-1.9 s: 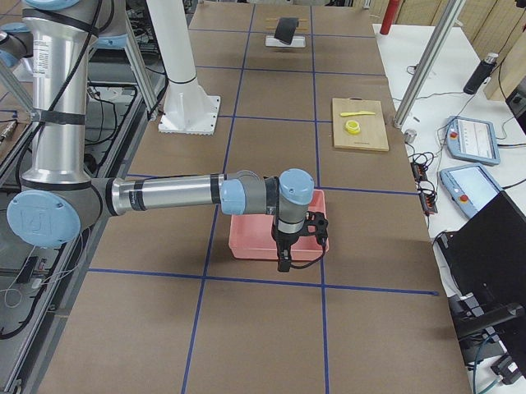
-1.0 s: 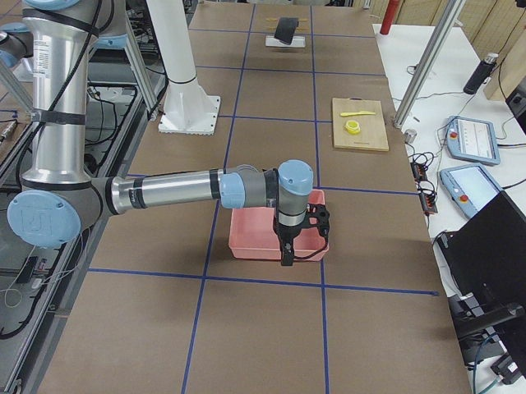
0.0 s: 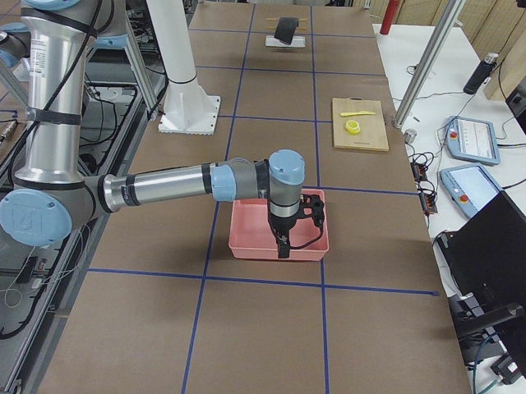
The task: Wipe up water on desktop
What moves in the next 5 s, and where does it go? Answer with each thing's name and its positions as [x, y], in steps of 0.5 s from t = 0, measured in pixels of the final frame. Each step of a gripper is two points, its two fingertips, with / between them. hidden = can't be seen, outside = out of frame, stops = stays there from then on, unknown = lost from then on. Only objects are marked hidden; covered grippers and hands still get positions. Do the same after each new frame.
dark gray and pink cloth: [286, 30] [286, 30] [286, 30] [286, 30] [286, 30] [286, 29] [287, 29] [287, 29] [288, 28] [293, 26] [303, 23]
robot's left gripper: outside/[299, 2] outside/[303, 3] [304, 12]/[301, 16] [297, 18]/[295, 22] [293, 19]/[291, 22] [292, 21]/[290, 23] [292, 22]/[291, 23] [292, 22]/[292, 22] [291, 22]/[291, 22] [294, 19]/[294, 19] [305, 15]/[305, 15]

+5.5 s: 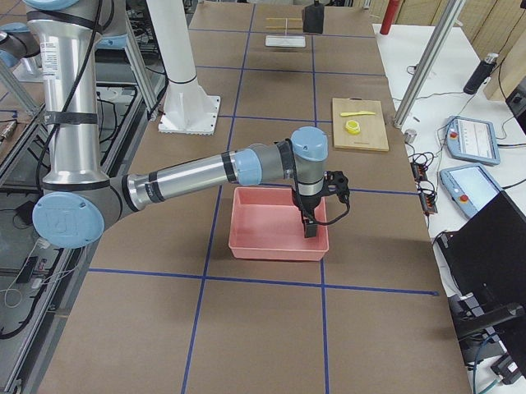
dark gray and pink cloth: [313, 19] [316, 36] [314, 56] [311, 74] [312, 84] [310, 88] [308, 93] [306, 96] [304, 97] stops
robot's left gripper: [316, 9]/[316, 9] [320, 21]/[320, 21] [318, 46]/[318, 46] [315, 63]/[315, 63] [317, 69]/[317, 69] [320, 76]/[320, 75] [315, 79]/[316, 79] [311, 81]/[311, 81] [307, 84]/[307, 84] stops
robot's right gripper: [302, 211]/[308, 236] [315, 192]/[323, 215] [322, 165]/[328, 188] [318, 139]/[326, 160] [308, 123]/[319, 140] [297, 111]/[308, 126] [287, 105]/[298, 118] [288, 106]/[298, 117] [291, 107]/[301, 117] [294, 109]/[301, 116] [297, 112]/[299, 115]

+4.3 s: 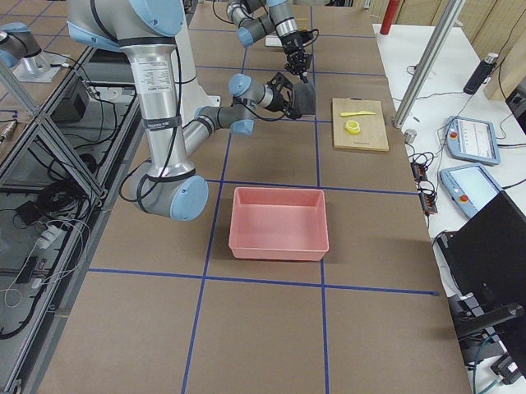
dark gray and pink cloth: [303, 98] [302, 99] [301, 100] [300, 102] [301, 107] [301, 112] [302, 116] [302, 121] [303, 126] [301, 138] [297, 156]
robot's left gripper: [306, 84]/[306, 84] [303, 84]/[304, 84] [303, 85]/[303, 84] [299, 82]/[301, 81] [295, 80]/[304, 77] [298, 70]/[304, 72] [309, 55]/[307, 62] [320, 26]/[314, 39] outside/[313, 6] outside outside
robot's right gripper: [292, 108]/[301, 117] [295, 110]/[300, 116] [298, 114]/[298, 114] [298, 114]/[298, 115] [299, 114]/[299, 114] [300, 115]/[301, 115] [301, 116]/[301, 116] [302, 119]/[303, 119] [303, 126]/[304, 126] [301, 133]/[302, 134] [295, 162]/[296, 162]

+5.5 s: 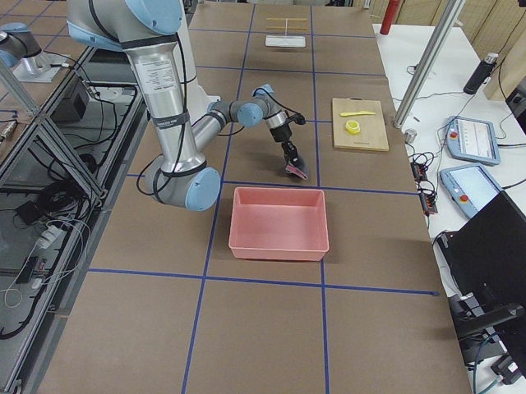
dark gray and pink cloth: [297, 167] [294, 138] [288, 148] [281, 162] [279, 156] [278, 141] [280, 130] [290, 132] [300, 135] [301, 157] [289, 196]
robot's right gripper: [297, 165]/[297, 165] [294, 137]/[294, 137] [283, 131]/[284, 131] [279, 155]/[280, 155] [274, 174]/[274, 174] [276, 149]/[276, 149] [276, 122]/[276, 122] [279, 97]/[279, 98] [297, 114]/[297, 114] [301, 154]/[302, 155] [284, 193]/[284, 195]

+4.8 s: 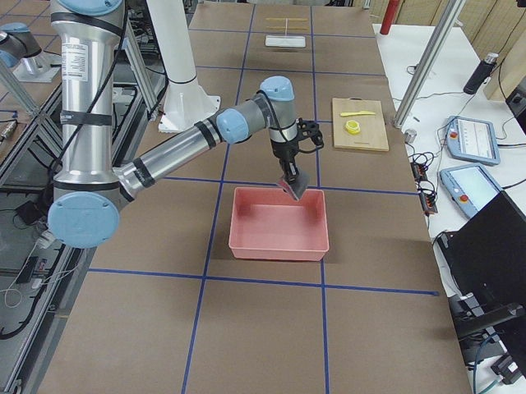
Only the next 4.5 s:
dark gray and pink cloth: [293, 184] [280, 217] [276, 230] stops
robot's right gripper: [292, 181]/[292, 182] [272, 210]/[275, 222] [269, 229]/[270, 253] [262, 236]/[260, 264] [258, 236]/[254, 264] [258, 229]/[259, 256] stops

